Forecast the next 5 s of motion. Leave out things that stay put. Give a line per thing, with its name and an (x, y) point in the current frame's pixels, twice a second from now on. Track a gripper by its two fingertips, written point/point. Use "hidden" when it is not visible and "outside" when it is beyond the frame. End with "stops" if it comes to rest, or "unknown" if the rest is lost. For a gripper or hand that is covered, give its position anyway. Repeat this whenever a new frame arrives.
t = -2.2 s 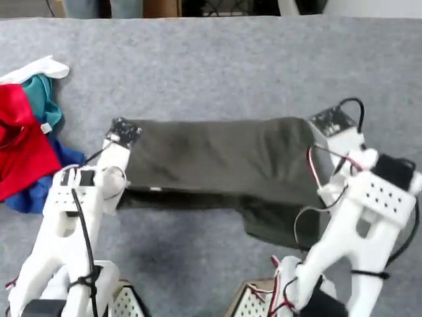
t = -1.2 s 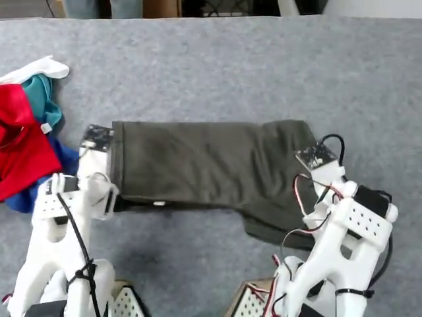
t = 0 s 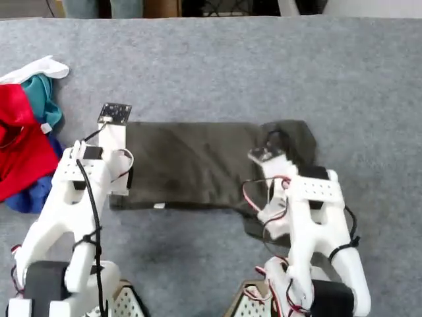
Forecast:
left gripper: (129, 179)/(126, 190) (130, 180)/(127, 191) (131, 176)/(127, 188) (127, 170)/(125, 182) (131, 151)/(129, 161) (133, 137)/(131, 147) (132, 133)/(130, 142) (130, 128)/(128, 138) (121, 124)/(120, 135) (117, 133)/(115, 145) (121, 161)/(119, 171)
right gripper: (277, 228)/(283, 230) (282, 220)/(288, 223) (278, 215)/(284, 218) (282, 240)/(288, 242) (287, 181)/(293, 183) (293, 145)/(299, 147) (301, 144)/(307, 146) (309, 143)/(315, 145) (321, 133)/(327, 135) (326, 131)/(332, 133) (320, 143)/(326, 146)

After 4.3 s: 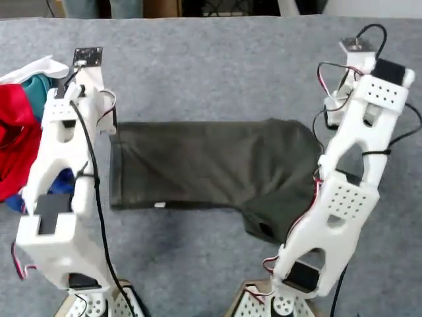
dark olive T-shirt: (223, 172) (224, 172) (225, 172) (226, 172) (225, 172) (225, 172) (225, 172) (224, 171) (223, 169) (221, 167) (218, 164)
left gripper: (115, 122)/(114, 134) (119, 150)/(118, 160) (124, 177)/(121, 187) (123, 189)/(121, 198) (113, 187)/(113, 197) (106, 186)/(107, 196) stops
right gripper: (329, 125)/(335, 127) (322, 138)/(328, 140) (316, 151)/(322, 153) (325, 140)/(331, 142) (322, 161)/(328, 164) (306, 209)/(310, 216) (296, 231)/(298, 242) (295, 236)/(297, 241) (298, 221)/(300, 225) (300, 194)/(302, 197) (299, 161)/(301, 165)

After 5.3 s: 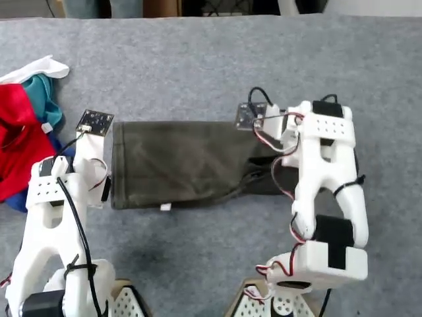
dark olive T-shirt: (217, 163) (217, 163) (217, 163) (217, 163) (211, 162) (209, 163) (227, 163) (247, 162) (258, 160) (263, 159) (262, 158)
left gripper: (107, 189)/(108, 199) (115, 180)/(108, 189) (123, 171)/(109, 178) (129, 163)/(109, 170) (116, 168)/(112, 169) (113, 166)/(110, 168) (170, 157)/(168, 159) (228, 154)/(227, 156) (273, 161)/(271, 164) (301, 162)/(294, 168) (303, 145)/(291, 151)
right gripper: (296, 149)/(298, 154) (307, 163)/(311, 168) (319, 177)/(323, 181) (326, 186)/(331, 190) (326, 186)/(331, 190) (333, 193)/(338, 197) (340, 198)/(345, 203) (346, 203)/(350, 207) stops

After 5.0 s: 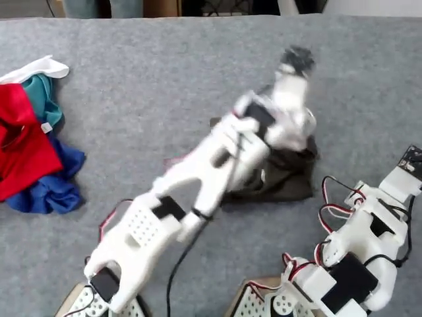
left gripper: (303, 145)/(291, 151) (203, 97)/(193, 108) (154, 155)/(138, 162) (150, 169)/(136, 175) (149, 174)/(135, 181) stops
right gripper: (346, 203)/(351, 207) (338, 162)/(344, 166) (272, 150)/(278, 151) (272, 161)/(278, 163) (293, 180)/(299, 181) (283, 162)/(289, 164) (273, 162)/(279, 163) (294, 193)/(300, 195) (285, 167)/(291, 168) (281, 173)/(287, 175) (300, 207)/(306, 209)

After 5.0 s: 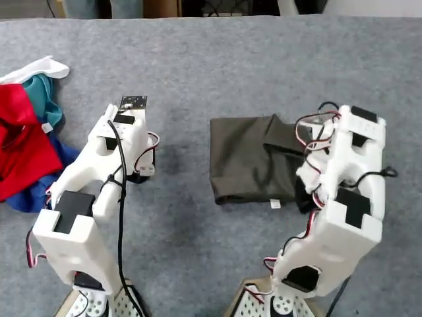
left gripper: (149, 174)/(135, 181) (149, 174)/(135, 181) (149, 174)/(135, 181) (149, 174)/(135, 181) (149, 174)/(135, 181) (149, 174)/(135, 181) (155, 171)/(142, 177) (185, 154)/(175, 160) (215, 137)/(208, 142) (187, 99)/(179, 107) (99, 68)/(90, 82)
right gripper: (300, 207)/(306, 209) (281, 146)/(287, 147) (271, 143)/(277, 144) (311, 104)/(317, 105) (318, 100)/(324, 102) (318, 106)/(324, 108) (318, 118)/(324, 120) (318, 151)/(324, 153) (318, 184)/(324, 186) (323, 193)/(329, 196) (327, 193)/(333, 196)

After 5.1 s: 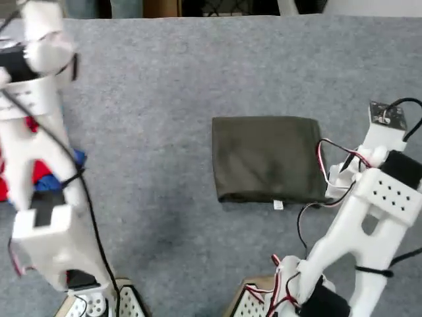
dark olive T-shirt: (268, 160) (268, 160) (268, 160) (268, 160) (268, 160) (268, 160) (268, 160) (270, 161) (268, 160) (266, 156) (260, 150)
left gripper: (75, 68)/(67, 84) (81, 133)/(69, 145) (107, 154)/(91, 164) (124, 152)/(106, 162) (140, 149)/(121, 160) (221, 134)/(202, 145) (230, 135)/(216, 145) (226, 140)/(220, 145) (225, 141)/(222, 144) (225, 133)/(223, 135) (215, 140)/(212, 142)
right gripper: (326, 195)/(332, 198) (311, 182)/(327, 191) (304, 176)/(324, 186) (305, 174)/(325, 184) (307, 173)/(325, 182) (299, 171)/(319, 182) (297, 174)/(317, 185) (297, 182)/(312, 188) (299, 180)/(306, 184) (299, 173)/(302, 176) (297, 152)/(300, 155)

